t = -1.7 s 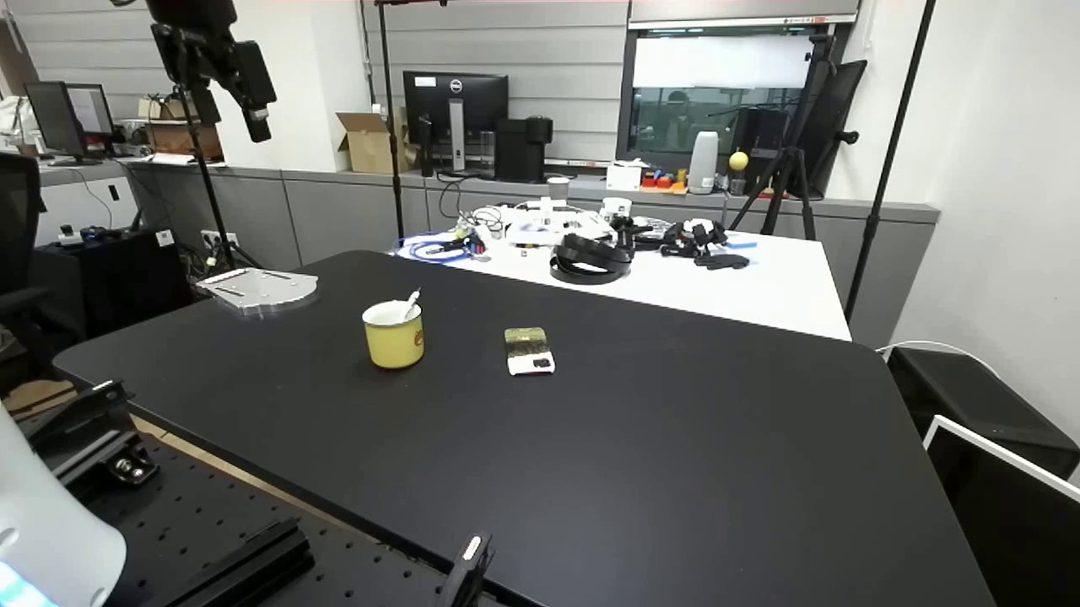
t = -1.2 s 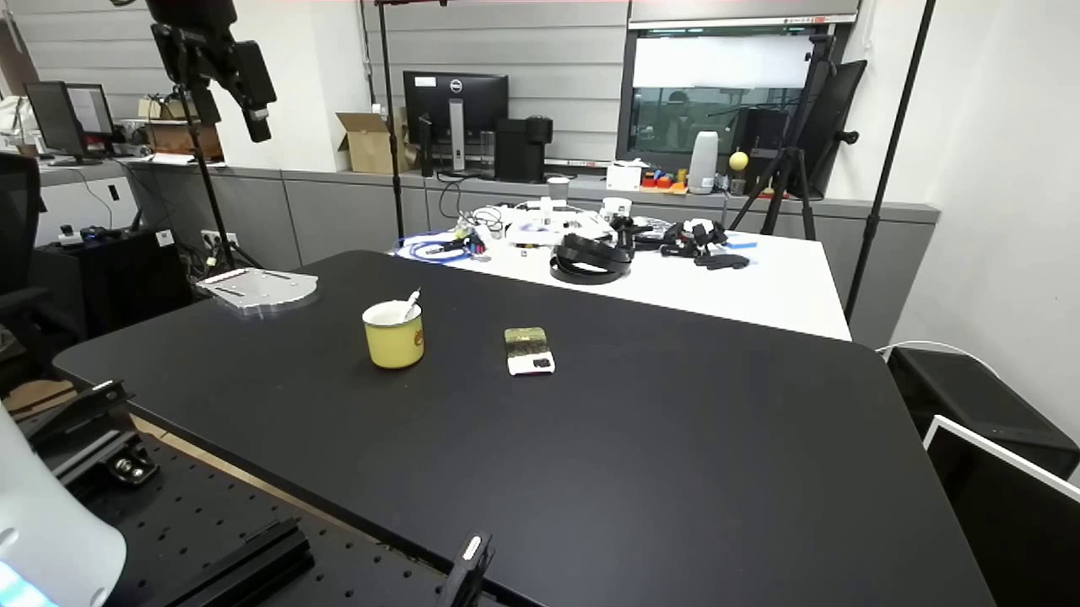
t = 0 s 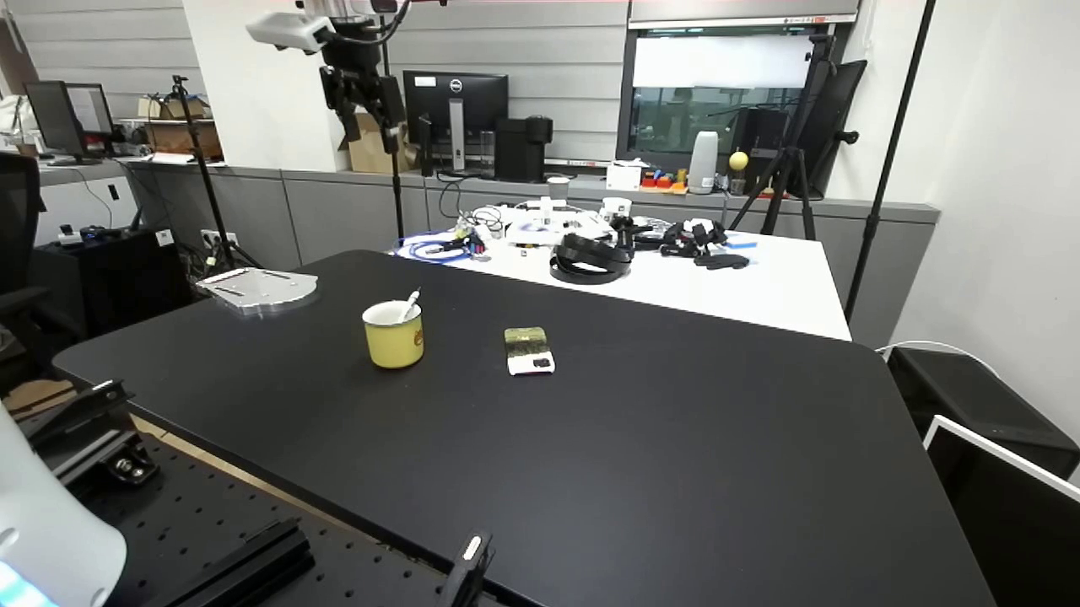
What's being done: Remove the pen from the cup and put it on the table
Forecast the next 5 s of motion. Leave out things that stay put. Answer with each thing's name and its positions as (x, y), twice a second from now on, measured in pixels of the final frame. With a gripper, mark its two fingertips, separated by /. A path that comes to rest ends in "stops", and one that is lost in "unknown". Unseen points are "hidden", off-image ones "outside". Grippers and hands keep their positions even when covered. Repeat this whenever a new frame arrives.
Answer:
gripper: (390, 150)/(355, 139) (409, 187)/(380, 173) (403, 225)/(375, 208) (412, 255)/(382, 238) (425, 272)/(395, 254) (429, 288)/(398, 268) (430, 286)/(399, 266) (430, 293)/(400, 272) (427, 300)/(402, 283) (418, 299)/(409, 293) (415, 299)/(415, 298)

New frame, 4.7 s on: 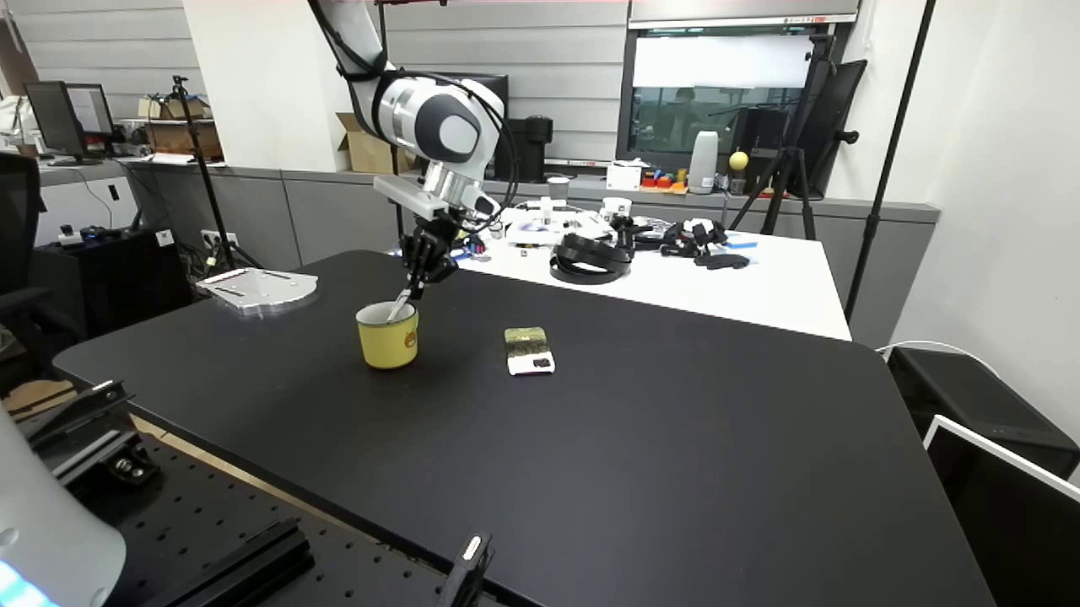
black and white pen: (390, 319) (391, 323) (391, 325) (391, 325) (391, 325) (391, 325) (391, 325) (398, 320) (418, 302) (439, 284) (459, 312)
gripper: (415, 298)/(413, 296) (418, 302)/(412, 298) (425, 305)/(404, 290) (439, 304)/(412, 283) (437, 306)/(415, 286) (427, 309)/(410, 293) (418, 311)/(412, 304) (416, 309)/(413, 305) (428, 269)/(425, 266) (455, 246)/(452, 242) (504, 287)/(501, 283)

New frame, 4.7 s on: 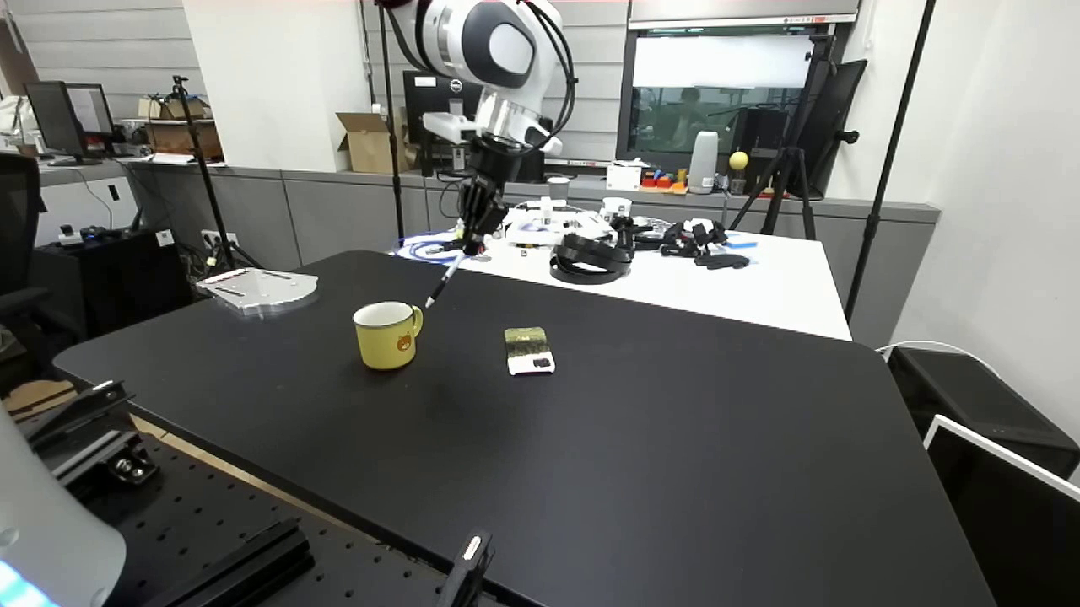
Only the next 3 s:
black and white pen: (445, 278) (466, 329) (486, 381) (494, 408) (493, 417) (495, 421) (497, 425)
gripper: (471, 254)/(468, 251) (516, 307)/(513, 303) (528, 365)/(525, 361) (536, 396)/(534, 391) (535, 405)/(531, 398) (546, 370)/(532, 352) (545, 318)/(524, 297)

